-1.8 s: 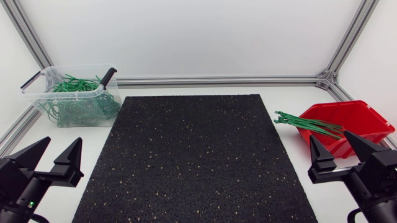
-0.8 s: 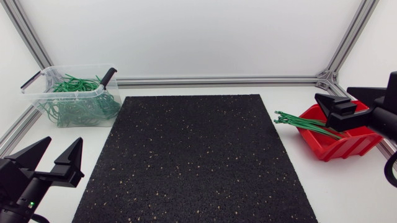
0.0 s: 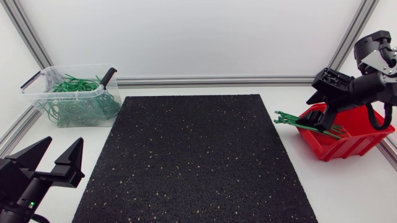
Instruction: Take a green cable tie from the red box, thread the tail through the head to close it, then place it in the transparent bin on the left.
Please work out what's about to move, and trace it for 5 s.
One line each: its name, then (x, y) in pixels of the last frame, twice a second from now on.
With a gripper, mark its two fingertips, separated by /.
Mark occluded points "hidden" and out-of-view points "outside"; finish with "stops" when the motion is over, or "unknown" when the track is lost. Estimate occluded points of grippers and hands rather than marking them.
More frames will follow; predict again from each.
green cable tie: (310, 127) (310, 127) (312, 131) (315, 135) (318, 138) (321, 140) (324, 142) (326, 143) stops
robot's right gripper: (294, 125)/(306, 104) (297, 145)/(300, 121) (293, 149)/(295, 125) (304, 160)/(304, 134) (307, 157)/(307, 128) (303, 160)/(303, 134) (306, 175)/(303, 148) (309, 165)/(309, 140) (309, 158)/(310, 147) (313, 153)/(314, 147) (314, 153)/(314, 153)

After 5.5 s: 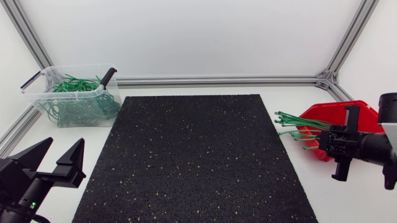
green cable tie: (327, 144) (327, 144) (326, 144) (326, 138) (323, 130) (303, 143) (272, 166) (247, 169) (228, 171) (215, 172) (202, 173)
robot's left gripper: (54, 139)/(87, 140) (54, 139)/(87, 140) (54, 139)/(87, 140) (55, 139)/(88, 140) (55, 139)/(88, 140) (55, 139)/(88, 140) (58, 139)/(91, 141) (70, 139)/(101, 145) (91, 135)/(116, 146) (115, 123)/(126, 135) (147, 119)/(146, 131)
robot's right gripper: (315, 140)/(316, 138) (313, 155)/(315, 144) (312, 154)/(313, 146) (316, 147)/(316, 146) (321, 124)/(321, 124) (288, 125)/(288, 125) (255, 132)/(255, 132) (230, 141)/(230, 141) (204, 155)/(204, 155) (191, 151)/(191, 151) (182, 145)/(182, 145)

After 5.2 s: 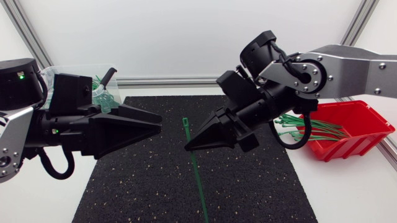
green cable tie: (197, 173) (198, 171) (199, 168) (200, 167) (199, 167) (182, 145) (166, 142) (163, 149) (163, 145) (164, 145) (165, 149)
robot's left gripper: (164, 120)/(163, 131) (193, 129)/(196, 142) (196, 125)/(200, 132) (196, 124)/(198, 127) (197, 125)/(198, 125) (174, 94)/(174, 94) (147, 86)/(147, 86) (148, 90)/(148, 90) (149, 90)/(149, 90) (150, 91)/(150, 90) (153, 95)/(153, 95)
robot's right gripper: (183, 150)/(183, 150) (187, 139)/(187, 139) (188, 141)/(188, 141) (188, 140)/(188, 140) (188, 143)/(188, 143) (191, 145)/(190, 135) (201, 140)/(205, 110) (198, 124)/(202, 92) (196, 123)/(192, 90) (190, 116)/(182, 86) (173, 143)/(158, 122)

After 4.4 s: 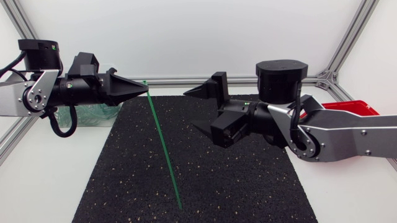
green cable tie: (164, 144) (165, 148) (165, 151) (166, 154) (166, 157) (167, 163) (169, 170) (177, 177) (184, 184) (182, 188) (183, 189)
robot's left gripper: (149, 90)/(149, 90) (153, 95)/(153, 94) (153, 96)/(153, 96) (154, 97)/(154, 97) (154, 100)/(154, 100) (153, 102)/(153, 102) (159, 117)/(159, 117) (171, 136)/(172, 136) (176, 145)/(176, 145) stops
robot's right gripper: (190, 122)/(183, 91) (176, 134)/(162, 111) (175, 179)/(157, 165) (177, 197)/(161, 189) (171, 197)/(167, 194) (170, 205)/(169, 205) (162, 209)/(162, 209) (175, 215)/(175, 215) outside outside outside

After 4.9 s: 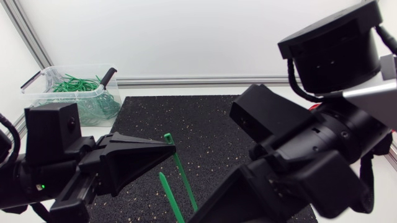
green cable tie: (182, 189) (187, 187) (188, 190) (188, 190) (188, 183) (187, 177) (187, 176) (190, 177) (193, 178) (188, 172) (179, 166)
robot's left gripper: (176, 149)/(176, 149) (174, 148)/(174, 148) (180, 157)/(180, 157) (179, 157)/(179, 157) (173, 139)/(173, 139) (174, 140)/(174, 140) (174, 142)/(174, 142) (176, 142)/(176, 142) (183, 141)/(183, 142) (181, 146)/(181, 146) (172, 143)/(172, 143)
robot's right gripper: outside (184, 213)/(184, 213) (179, 204)/(179, 204) (181, 200)/(181, 200) (178, 191)/(178, 191) (175, 188)/(175, 188) (175, 180)/(175, 180) (172, 171)/(172, 171) (164, 145)/(164, 145) (170, 121)/(178, 137) (177, 112)/(183, 125)

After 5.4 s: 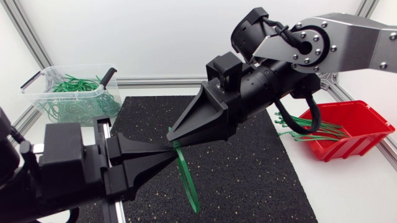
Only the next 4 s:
green cable tie: (185, 172) (171, 153) (157, 134) (133, 115) (95, 96) (79, 89) stops
robot's left gripper: (181, 153)/(181, 153) (188, 157)/(188, 157) (188, 162)/(188, 162) (102, 78)/(102, 78) (62, 50)/(65, 50) (53, 76)/(81, 74) (30, 101)/(66, 98) (25, 122)/(64, 119) (39, 136)/(76, 136)
robot's right gripper: (164, 141)/(170, 148) (173, 128)/(173, 129) (176, 126)/(181, 132) (188, 126)/(207, 130) (198, 134)/(218, 136) (248, 125)/(269, 122) (295, 130)/(324, 123) (307, 135)/(341, 128) (309, 135)/(345, 132)

